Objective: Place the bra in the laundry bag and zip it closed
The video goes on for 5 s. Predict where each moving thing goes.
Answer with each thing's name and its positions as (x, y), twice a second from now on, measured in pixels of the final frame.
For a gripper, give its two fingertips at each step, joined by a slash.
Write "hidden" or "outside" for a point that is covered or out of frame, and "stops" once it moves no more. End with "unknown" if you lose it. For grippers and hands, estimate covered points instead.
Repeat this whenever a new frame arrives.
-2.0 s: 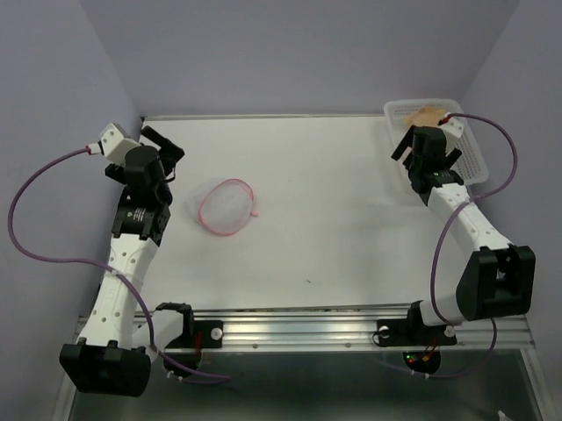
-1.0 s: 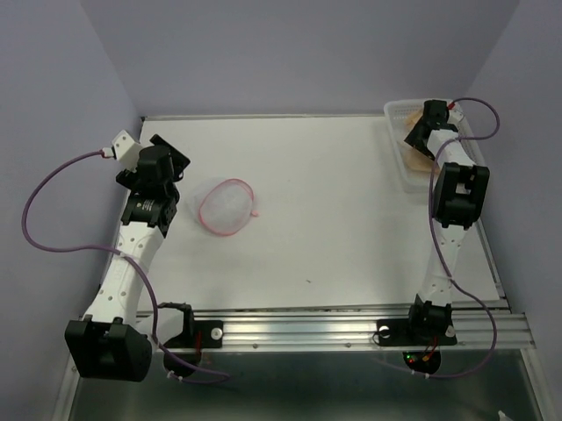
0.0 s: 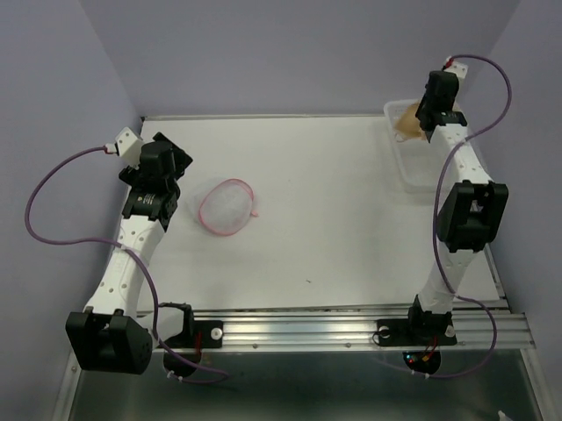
beige bra: (419, 121) (336, 141) (326, 184) (326, 196) (326, 196) (326, 197) (326, 198) (331, 196) (328, 190) (324, 191) (323, 192)
robot's left gripper: (153, 176)/(175, 153) (155, 175)/(178, 153) (165, 173)/(186, 151) (229, 142)/(256, 133) (278, 154)/(302, 154) (286, 170)/(306, 171) (285, 186)/(294, 186) (287, 192)/(295, 191) (294, 190)/(300, 189) (305, 189)/(307, 189) (306, 191)/(308, 191)
robot's right gripper: (431, 111)/(431, 111) (338, 121)/(339, 121) (328, 200)/(345, 185) (352, 181)/(382, 182) (363, 219)/(389, 232) (355, 217)/(375, 231) (361, 213)/(365, 216) (371, 199)/(371, 199) (356, 179)/(356, 179) (337, 172)/(337, 172) (307, 177)/(318, 176)

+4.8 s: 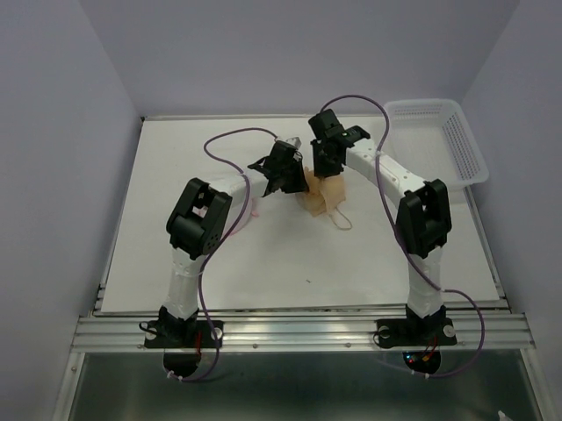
robot's left gripper: (307, 189)/(309, 189) (306, 192)/(308, 192) (305, 192)/(307, 192) (304, 193)/(306, 193) (304, 194)/(306, 194) (305, 194)/(306, 194) (305, 194)/(306, 194) (299, 190)/(307, 190) (274, 168)/(300, 166) (214, 173)/(243, 173) (195, 179)/(223, 181)
robot's right gripper: (319, 175)/(326, 175) (300, 164)/(315, 162) (317, 174)/(328, 165) (311, 180)/(318, 170) (313, 176)/(313, 176) (316, 159)/(316, 159) (317, 154)/(317, 153) (314, 161)/(324, 154) (311, 153)/(335, 141) (306, 165)/(329, 153) (306, 168)/(328, 156)

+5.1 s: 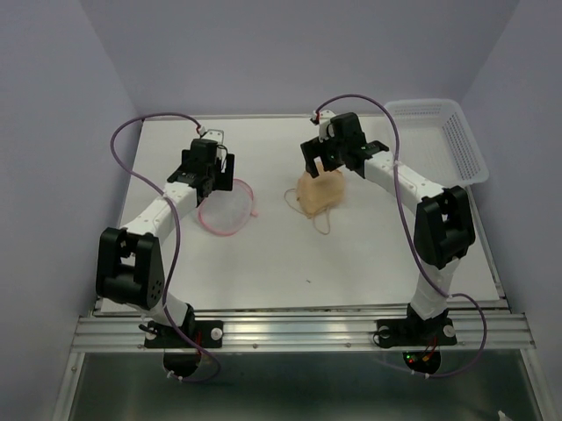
white mesh laundry bag with pink zipper: (222, 206) (223, 205) (227, 199) (246, 188) (256, 194) (256, 194) (256, 194) (257, 192) (256, 191) (259, 199) (261, 191)
robot's left gripper: (196, 178)/(224, 181) (201, 182)/(224, 185) (214, 180)/(214, 180) (243, 181)/(243, 181) (253, 184)/(253, 184) (256, 183)/(256, 183) (259, 184)/(259, 184) (262, 188)/(262, 188) (263, 189)/(263, 189) (266, 195)/(266, 195) (260, 185)/(260, 185)
robot's right gripper: (306, 169)/(329, 157) (309, 174)/(332, 162) (310, 175)/(333, 164) (277, 175)/(300, 168) (265, 173)/(287, 167) (269, 214)/(285, 196) (264, 220)/(274, 197) (264, 212)/(276, 188) (274, 202)/(281, 188) (273, 180)/(273, 180) (274, 172)/(274, 172)

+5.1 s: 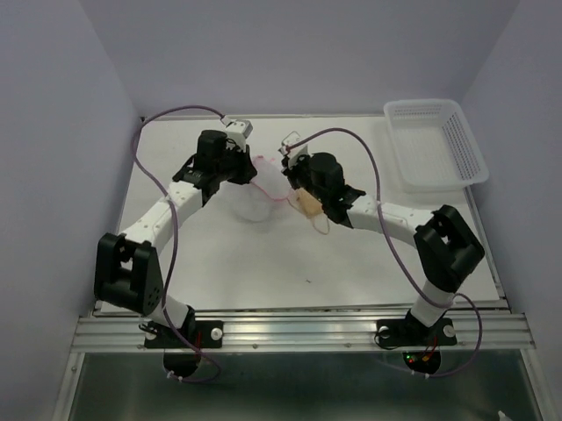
white mesh laundry bag with pink zipper: (261, 189) (265, 167) (267, 203) (269, 203) (270, 203) (269, 201) (268, 200) (271, 198) (286, 182) (269, 175) (272, 184)
robot's left gripper: (256, 171)/(256, 171) (254, 159)/(254, 159) (267, 195)/(267, 195) (272, 191)/(272, 191) (274, 196)/(274, 196) (275, 196)/(275, 196) (269, 192)/(269, 192) (260, 182)/(260, 182) (256, 185)/(256, 185) (241, 162)/(241, 162) (233, 163)/(233, 163)
robot's right gripper: (284, 162)/(284, 162) (297, 168)/(302, 165) (298, 192)/(311, 182) (272, 232)/(284, 206) (272, 235)/(283, 209) (275, 220)/(278, 215) (284, 209)/(284, 209) (311, 180)/(311, 180) (328, 140)/(328, 140) (316, 149)/(316, 149) (321, 126)/(321, 126)

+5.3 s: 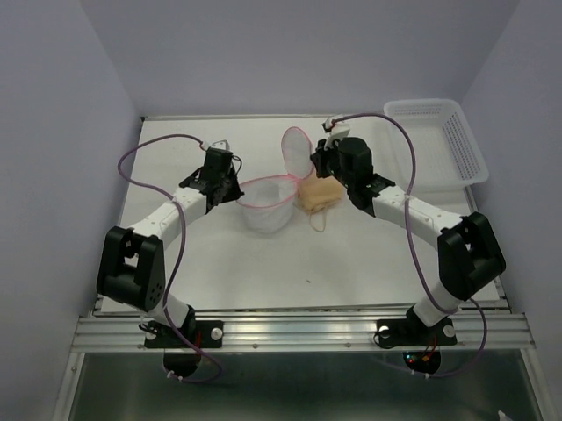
beige bra: (321, 187) (321, 187) (321, 187) (318, 188) (315, 189) (313, 188) (323, 157) (320, 153) (308, 177) (297, 190) (288, 193)
white mesh laundry bag with pink zipper: (274, 190) (267, 190) (260, 189) (260, 189) (260, 189) (260, 187) (282, 187) (296, 190) stops
robot's left gripper: (238, 193)/(238, 193) (238, 179)/(238, 179) (237, 180)/(237, 180) (241, 177)/(241, 177) (244, 178)/(244, 178) (247, 177)/(247, 177) (269, 174)/(269, 174) (285, 171)/(285, 171) (285, 177)/(285, 177) (287, 177)/(287, 177) (291, 177)/(291, 177)
robot's right gripper: (313, 154)/(313, 154) (306, 157)/(310, 157) (325, 151)/(352, 156) (335, 171)/(355, 185) (323, 178)/(336, 191) (325, 180)/(325, 180) (339, 142)/(339, 142) (335, 147)/(335, 147) (308, 185)/(308, 185) (293, 189)/(293, 189) (285, 184)/(287, 184)

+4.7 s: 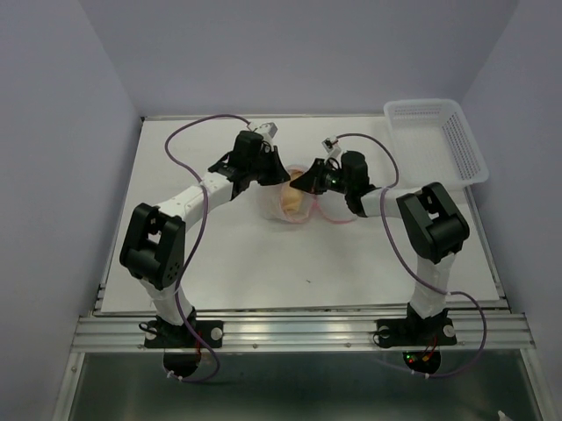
beige bra: (294, 192) (287, 193) (289, 196) (291, 196) (292, 196) (293, 195) (300, 192) (309, 189) stops
white mesh laundry bag with pink zipper: (298, 195) (294, 192) (299, 190) (301, 189) (303, 189) (304, 188) (310, 182) (315, 177) (310, 183) stops
robot's left gripper: (289, 177)/(289, 177) (292, 177)/(292, 177) (292, 173)/(292, 173) (292, 172)/(292, 172) (292, 177)/(292, 177) (293, 177)/(293, 177) (293, 177)/(293, 177) (300, 172)/(300, 172) (294, 176)/(294, 176) stops
robot's right gripper: (290, 184)/(290, 184) (287, 185)/(291, 185) (289, 180)/(311, 178) (338, 154)/(363, 162) (352, 173)/(374, 186) (359, 177)/(362, 179) (369, 164)/(369, 164) (352, 129)/(352, 129) (313, 167)/(313, 167) (289, 199)/(303, 178) (317, 145)/(345, 135)

